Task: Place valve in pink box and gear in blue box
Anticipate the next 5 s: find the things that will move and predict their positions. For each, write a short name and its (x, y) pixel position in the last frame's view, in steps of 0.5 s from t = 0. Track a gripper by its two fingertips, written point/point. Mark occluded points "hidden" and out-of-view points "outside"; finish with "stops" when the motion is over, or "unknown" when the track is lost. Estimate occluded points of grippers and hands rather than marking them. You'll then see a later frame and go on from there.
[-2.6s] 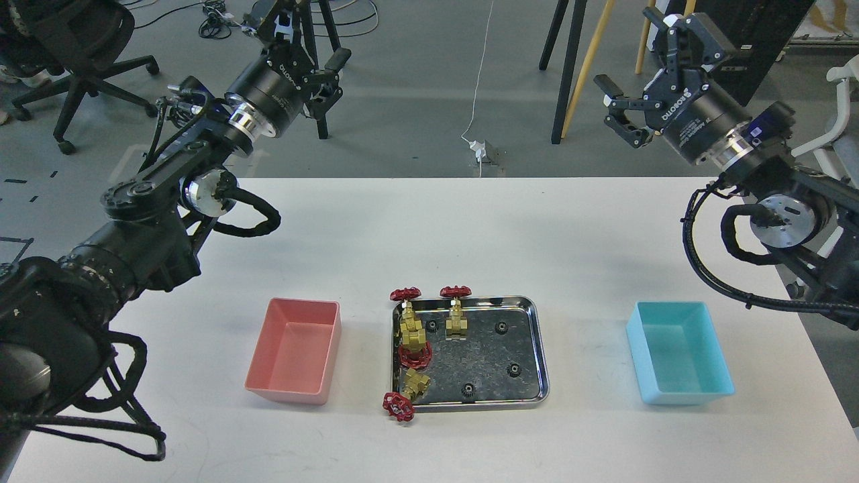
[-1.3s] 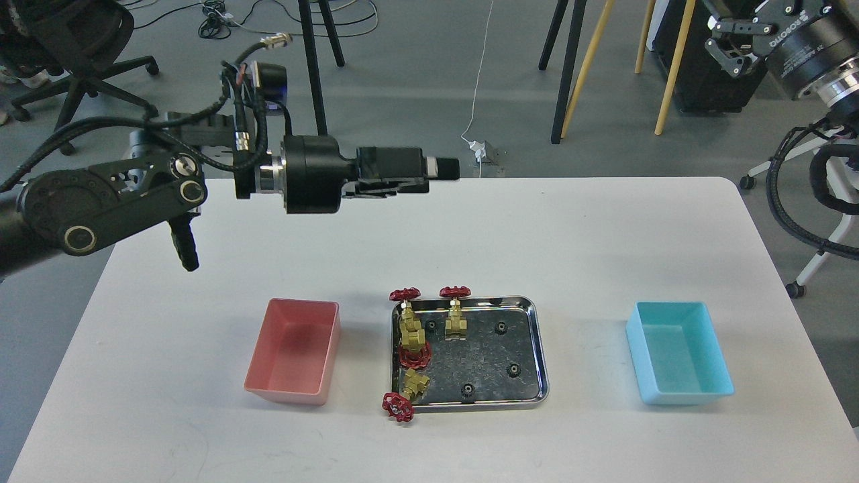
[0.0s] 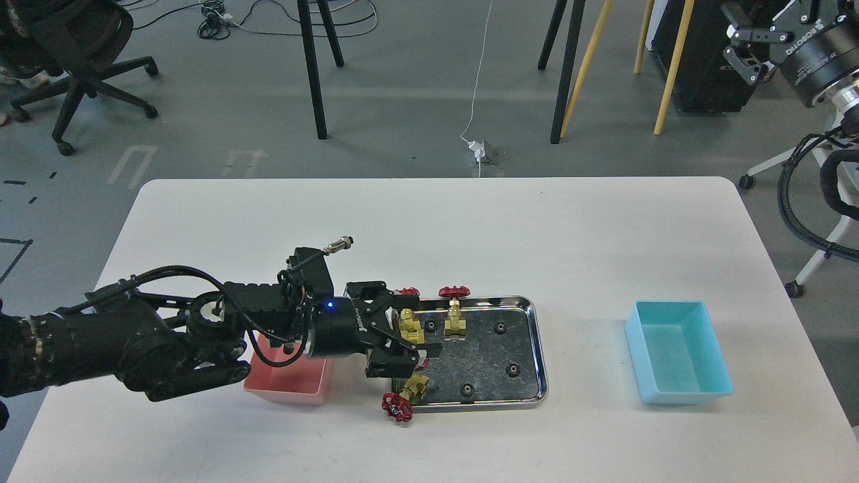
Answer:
brass valve with red handwheel: (415, 347) (415, 347) (415, 347) (415, 347) (417, 339) (415, 318) (350, 307) (309, 323) (302, 337) stops
robot's left gripper: (435, 348)/(412, 305) (428, 352)/(408, 315) (423, 352)/(406, 321) (417, 349)/(407, 331) (412, 342)/(410, 338) (408, 312)/(406, 308) (323, 279)/(320, 276) (305, 328)/(292, 308) (301, 324)/(276, 290) (283, 101)/(256, 110) outside/(327, 20)
robot's right gripper: outside outside/(728, 9) outside/(730, 16) outside/(730, 21) outside/(732, 25) outside/(733, 28) outside/(733, 12) outside/(737, 13) outside/(711, 26) (500, 144)/(529, 165) (465, 358)/(494, 322)

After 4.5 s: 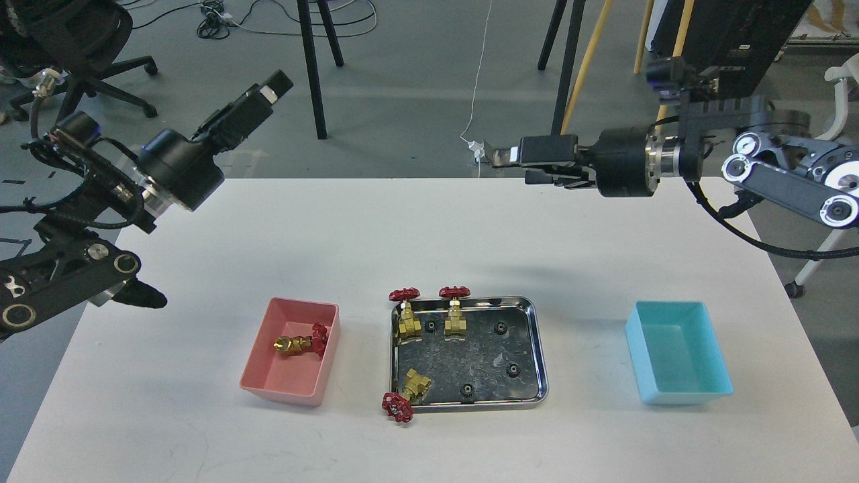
robot's left gripper: (281, 91)/(257, 103) outside/(329, 22) outside/(340, 58) (279, 10)/(338, 69) (268, 20)/(328, 77) (268, 22)/(328, 80) (268, 25)/(327, 82) (268, 30)/(327, 86) stops
robot's right gripper: (496, 153)/(526, 171) (466, 360)/(494, 323) (495, 361)/(515, 321) (503, 365)/(518, 335) (505, 378)/(518, 348) (512, 380)/(524, 353) (513, 381)/(525, 356) (514, 378)/(525, 355) (511, 379)/(522, 356) stops

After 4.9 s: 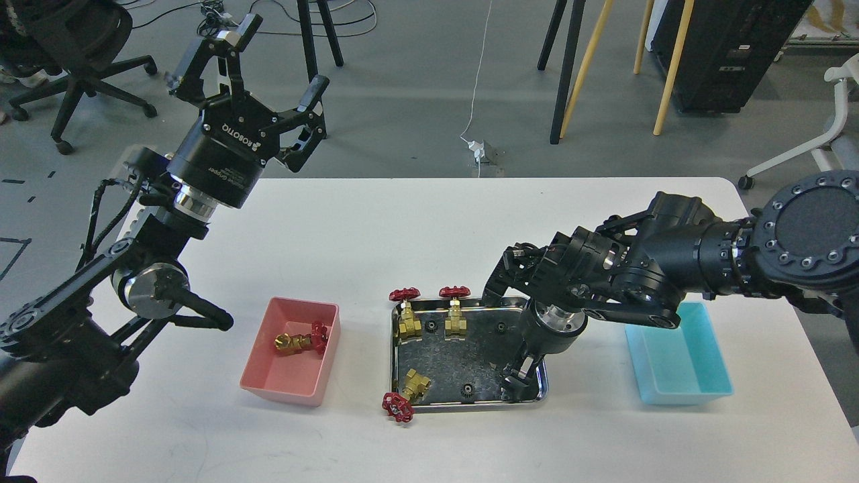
robot's left gripper: (268, 34)/(327, 90) (268, 37)/(327, 92) (268, 41)/(326, 96) (270, 41)/(328, 96) (269, 44)/(326, 99) (267, 46)/(325, 100) (267, 46)/(325, 100) (269, 47)/(327, 102) (270, 50)/(328, 104) (273, 50)/(330, 104) (278, 54)/(336, 108)
robot's right gripper: (511, 379)/(520, 360) (513, 379)/(519, 366) (515, 374)/(517, 369) (505, 363)/(513, 347) (506, 373)/(517, 351) (509, 375)/(514, 367) (511, 373)/(513, 370) (508, 380)/(517, 363) (504, 378)/(513, 361) (504, 376)/(514, 359) (494, 373)/(504, 356)

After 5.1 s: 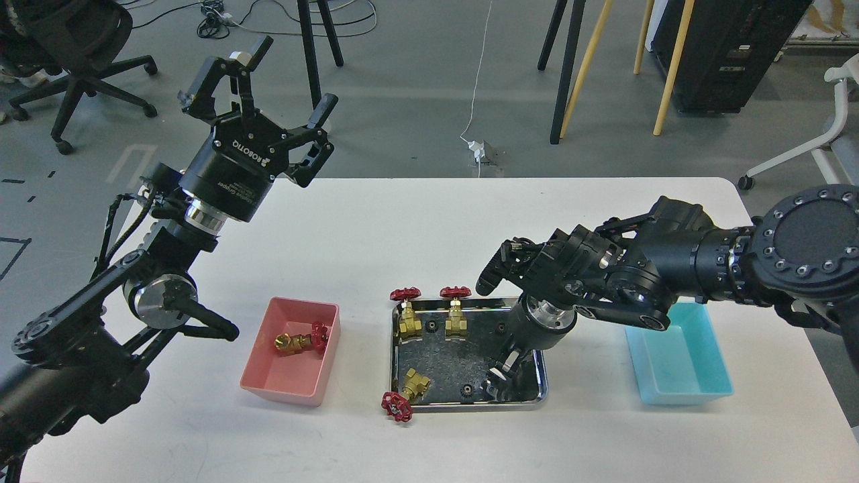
robot's right gripper: (494, 373)/(504, 357) (498, 377)/(508, 361) (501, 377)/(506, 368) (500, 371)/(505, 363) (489, 368)/(498, 355) (489, 369)/(499, 356) (487, 367)/(497, 355) (490, 368)/(498, 358) (490, 362)/(497, 354) (487, 346)/(498, 334) (492, 339)/(504, 327)

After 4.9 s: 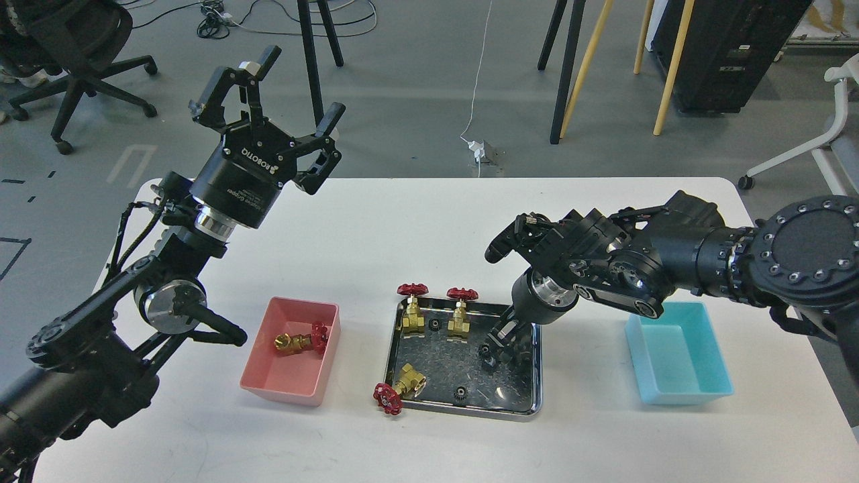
small black gear: hidden hidden hidden hidden hidden (498, 337) (453, 276) (608, 312) (657, 348) (656, 366) (658, 369)
robot's left gripper: (286, 64)/(343, 116) (286, 64)/(343, 116) (287, 65)/(343, 117) (287, 65)/(344, 117) (288, 69)/(344, 121) (285, 71)/(340, 122) (286, 71)/(343, 122) (294, 75)/(350, 126) (302, 90)/(357, 140) (276, 61)/(332, 114) outside/(253, 39)
robot's right gripper: (492, 339)/(503, 327) (496, 342)/(508, 330) (496, 342)/(509, 329) (494, 337)/(509, 323) (501, 335)/(502, 334) (501, 322)/(501, 322) (444, 276)/(445, 276) (623, 300)/(623, 300) (672, 339)/(692, 325) (627, 247)/(672, 246) outside/(615, 73)

